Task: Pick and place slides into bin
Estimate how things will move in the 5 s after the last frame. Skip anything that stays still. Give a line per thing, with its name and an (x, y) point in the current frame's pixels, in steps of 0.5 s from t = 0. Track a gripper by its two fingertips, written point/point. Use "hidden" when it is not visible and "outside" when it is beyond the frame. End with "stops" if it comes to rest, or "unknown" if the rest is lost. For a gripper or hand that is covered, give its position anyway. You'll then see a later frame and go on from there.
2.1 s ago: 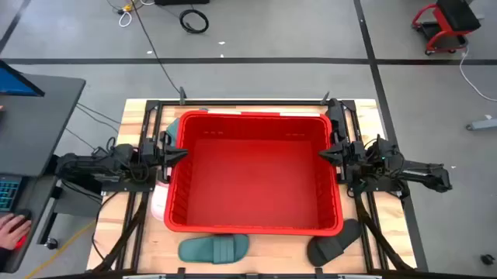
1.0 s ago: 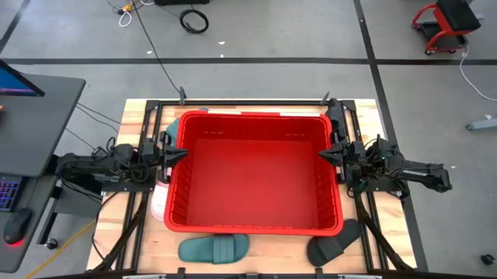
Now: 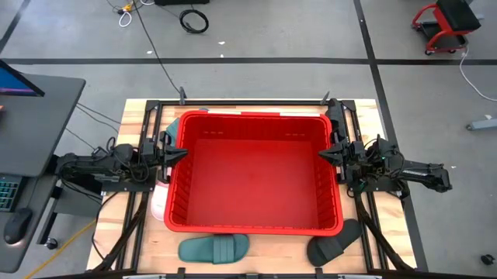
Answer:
robot's right gripper: (318, 153)/(318, 153) (318, 153)/(318, 153) (318, 153)/(318, 153) (331, 130)/(331, 130) (340, 94)/(340, 94) (313, 78)/(320, 74) (322, 76)/(337, 68) (329, 86)/(345, 82) (327, 92)/(340, 87) (327, 96)/(339, 88) (329, 100)/(338, 90)

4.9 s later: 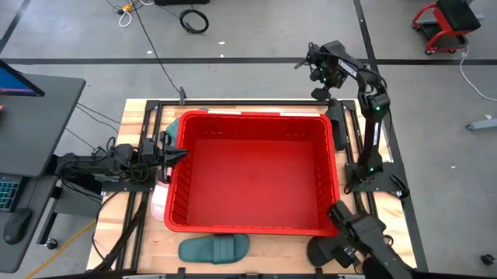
black slide sandal: (337, 126) (337, 126) (337, 126) (337, 126) (337, 126) (337, 124) (337, 122) (338, 118) (338, 108) (337, 95) (316, 101)
robot's left gripper: (188, 151)/(188, 152) (188, 150)/(188, 152) (188, 150)/(188, 152) (184, 136)/(184, 137) (182, 134)/(183, 136) (178, 127)/(179, 128) stops
robot's right gripper: (329, 99)/(339, 90) (327, 103)/(335, 94) (330, 101)/(341, 94) (325, 115)/(338, 114) (317, 112)/(328, 118) (327, 110)/(332, 121) (333, 103)/(336, 113) (337, 107)/(337, 107) (344, 98)/(344, 98) (340, 96)/(340, 96) (313, 89)/(313, 89)

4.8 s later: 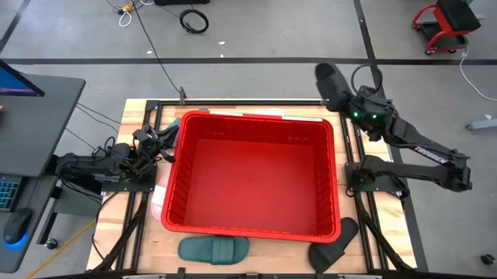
black slide sandal: (332, 88) (292, 121) (259, 150) (251, 162) (240, 171) (228, 180) (220, 183) (214, 182) stops
robot's right gripper: (330, 89)/(330, 89) (284, 109)/(284, 109) (263, 152)/(263, 151) (254, 167)/(255, 167) (243, 178)/(243, 178) (237, 184)/(237, 184) (224, 186)/(224, 185) (216, 188)/(214, 184) (218, 190)/(211, 179) (232, 185)/(227, 174) (242, 181)/(242, 171)

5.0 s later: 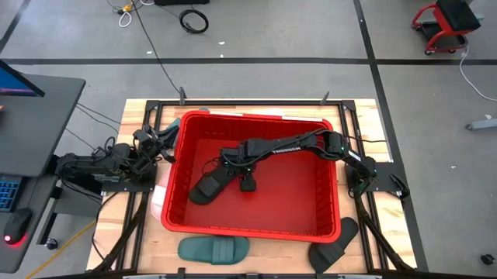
robot's right gripper: (242, 181)/(242, 171) (221, 172)/(221, 161) (223, 173)/(224, 164) (218, 162)/(220, 152) (237, 155)/(240, 143) (292, 181)/(296, 170) (327, 258)/(330, 249) (334, 277)/(338, 267) (353, 272)/(359, 254) (368, 277)/(366, 256) outside/(357, 258)

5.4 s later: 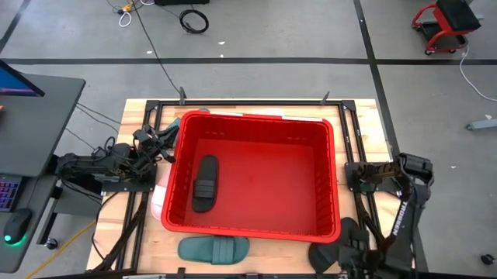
black slide sandal: (333, 246) (331, 249) (330, 253) (328, 261) (326, 269) (316, 267) (279, 223) (242, 179) (215, 158) (212, 130) (214, 129)
robot's left gripper: (178, 126)/(178, 127) (178, 126)/(178, 127) (178, 126)/(178, 127) (178, 126)/(178, 127) (178, 126)/(178, 127) (178, 126)/(178, 127) (178, 126)/(178, 127) (177, 125)/(178, 126) (179, 127)/(179, 128) (174, 134)/(173, 136) (176, 137)/(171, 149)
robot's right gripper: (344, 268)/(344, 250) (341, 266)/(340, 249) (337, 273)/(334, 260) (336, 274)/(336, 274) outside outside (274, 239)/(274, 239) (246, 193)/(246, 193) (218, 170)/(218, 170) (215, 133)/(215, 133) (225, 136)/(225, 136)

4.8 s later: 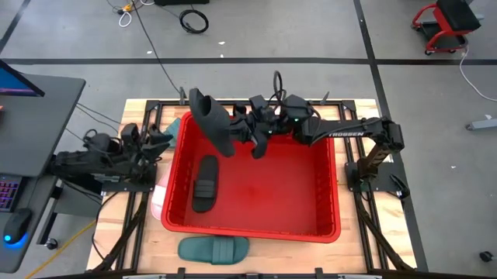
black slide sandal: (211, 122) (217, 139) (224, 156) (221, 154) (218, 152) (211, 144) (212, 143) (219, 151) (220, 161) (218, 168) (216, 170)
robot's left gripper: (173, 136)/(170, 144) (205, 143)/(201, 159) (224, 163)/(211, 178) (233, 161)/(223, 172) (230, 165)/(221, 174) (213, 161)/(209, 165) (214, 157)/(213, 160) (215, 162)/(217, 163) (219, 174)/(222, 174) (212, 183)/(215, 182) (211, 186)/(215, 186)
robot's right gripper: (218, 129)/(218, 129) (235, 143)/(235, 143) (241, 164)/(241, 164) (243, 165)/(243, 165) (240, 160)/(239, 159) (238, 165)/(231, 157) (252, 164)/(249, 150) (252, 164)/(250, 151) (264, 168)/(264, 156) (255, 173)/(255, 161) (254, 172)/(255, 161)

